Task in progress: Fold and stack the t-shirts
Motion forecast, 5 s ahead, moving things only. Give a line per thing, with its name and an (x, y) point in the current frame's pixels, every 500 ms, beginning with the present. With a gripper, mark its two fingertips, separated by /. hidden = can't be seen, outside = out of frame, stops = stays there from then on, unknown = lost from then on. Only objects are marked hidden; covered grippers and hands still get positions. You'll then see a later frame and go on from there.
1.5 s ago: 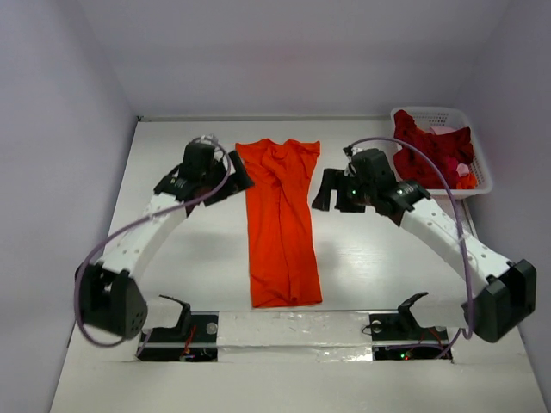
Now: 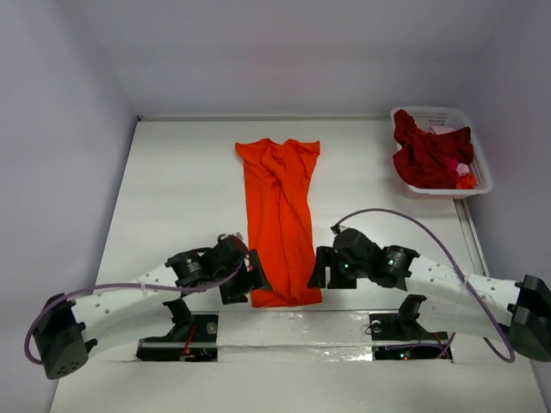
robot's left gripper: (248, 298)/(271, 288) (245, 314)/(268, 302) (249, 307)/(271, 295) (246, 311)/(268, 298) (250, 306)/(269, 292) (251, 302)/(261, 294) (252, 301)/(259, 296) stops
robot's right gripper: (308, 285)/(326, 286) (308, 288)/(327, 290) (306, 290)/(325, 292) (305, 290)/(323, 292) (304, 290)/(323, 291) (304, 287)/(323, 288) (302, 284)/(321, 286) (302, 289)/(322, 291) (296, 291)/(315, 295) (306, 290)/(323, 294) (304, 294)/(320, 298)

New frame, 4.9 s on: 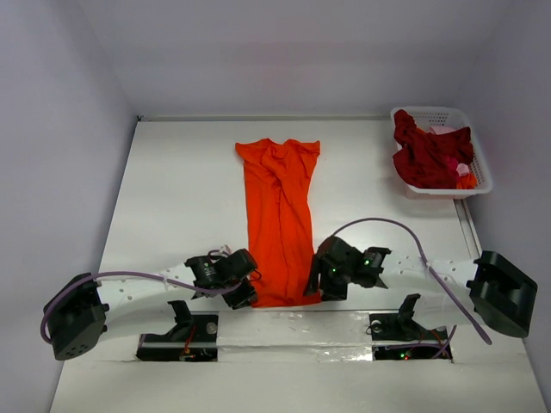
orange t-shirt: (281, 221) (281, 221) (281, 221) (281, 221) (281, 221) (281, 221) (281, 220) (280, 218) (280, 215) (279, 209) (279, 205)
robot's left gripper: (249, 302)/(255, 298) (249, 302)/(255, 298) (249, 302)/(255, 298) (248, 302)/(254, 298) (249, 302)/(253, 299) (250, 302)/(254, 299) (252, 301)/(254, 299) (259, 289)/(261, 287) (254, 283)/(256, 282) (249, 267)/(250, 266) (245, 258)/(247, 256)
robot's right gripper: (304, 293)/(320, 298) (310, 294)/(323, 299) (307, 296)/(317, 299) (311, 297)/(317, 298) (314, 298)/(315, 298) (314, 298)/(315, 298) (315, 298)/(315, 298) (316, 288)/(316, 288) (316, 281)/(316, 281) (317, 274)/(317, 274) (314, 263)/(314, 263)

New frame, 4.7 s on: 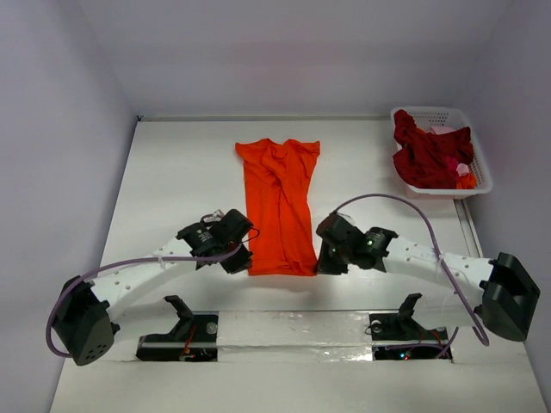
orange t-shirt: (279, 206) (279, 204) (279, 202) (278, 200) (277, 197) (277, 195) (276, 194) stops
robot's left gripper: (248, 265)/(249, 264) (245, 254)/(247, 252) (245, 247)/(247, 246) (244, 234)/(246, 232) (243, 225)/(245, 223) (243, 219)/(245, 218) (241, 214)/(243, 213) (240, 211)/(242, 210) (241, 207)/(243, 206) (242, 203)/(244, 202) (242, 202)/(244, 201)
robot's right gripper: (316, 269)/(316, 269) (313, 260)/(313, 260) (312, 251)/(312, 251) (310, 235)/(310, 235) (307, 231)/(307, 231) (308, 220)/(308, 220) (304, 218)/(304, 218) (301, 218)/(301, 218) (299, 213)/(299, 213) (300, 210)/(300, 210) (300, 209)/(300, 209)

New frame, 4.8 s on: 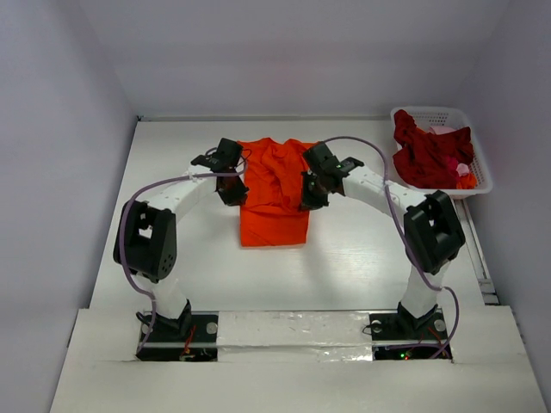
robot's left gripper: (241, 203)/(243, 202) (243, 201)/(245, 200) (242, 201)/(244, 199) (242, 200)/(247, 197) (240, 199)/(244, 196) (240, 197)/(242, 196) (245, 215)/(247, 214) (252, 212)/(254, 211) (255, 209)/(256, 208) (255, 199)/(257, 198) (242, 194)/(244, 192)
robot's right gripper: (300, 210)/(300, 210) (301, 208)/(301, 208) (300, 207)/(300, 207) (294, 207)/(302, 207) (296, 191)/(298, 191) (294, 198)/(294, 198) (292, 212)/(292, 212) (291, 216)/(291, 216) (282, 202)/(282, 202) (285, 198)/(285, 198) (302, 187)/(303, 187)

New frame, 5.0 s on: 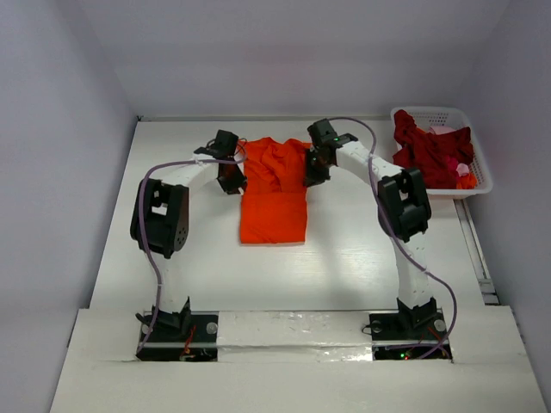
robot's left gripper: (239, 192)/(243, 189) (203, 146)/(216, 136) (225, 143)/(236, 134) (232, 147)/(243, 137) (231, 152)/(242, 142) (232, 149)/(241, 139) (233, 148)/(242, 139) (239, 147)/(248, 138) stops
robot's right gripper: (304, 185)/(307, 185) (323, 130)/(339, 134) (320, 135)/(334, 141) (316, 138)/(330, 144) (315, 138)/(328, 146) (314, 133)/(326, 141) (314, 146)/(325, 156) (310, 141)/(321, 151) (311, 141)/(321, 150) (313, 136)/(323, 146) (313, 137)/(321, 145)

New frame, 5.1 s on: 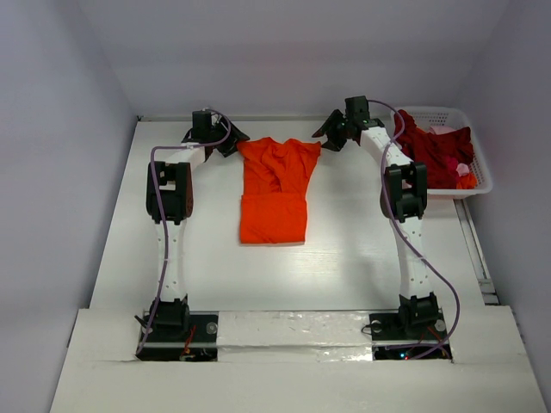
robot's left gripper: (241, 148)/(249, 139) (240, 148)/(248, 139) (241, 148)/(247, 141) (242, 150)/(244, 148) (243, 150)/(244, 148) (243, 153)/(244, 151) (243, 143)/(244, 142) (242, 144)/(244, 143) (240, 140)/(242, 139) (238, 151)/(240, 150) (241, 154)/(242, 153)
robot's right gripper: (313, 137)/(321, 145) (312, 144)/(321, 153) (313, 147)/(319, 153) (315, 149)/(317, 151) (312, 151)/(312, 151) (311, 152)/(311, 152) (309, 146)/(309, 146) (308, 147)/(308, 147) (308, 145)/(308, 145) (307, 155)/(307, 155) (307, 161)/(307, 161)

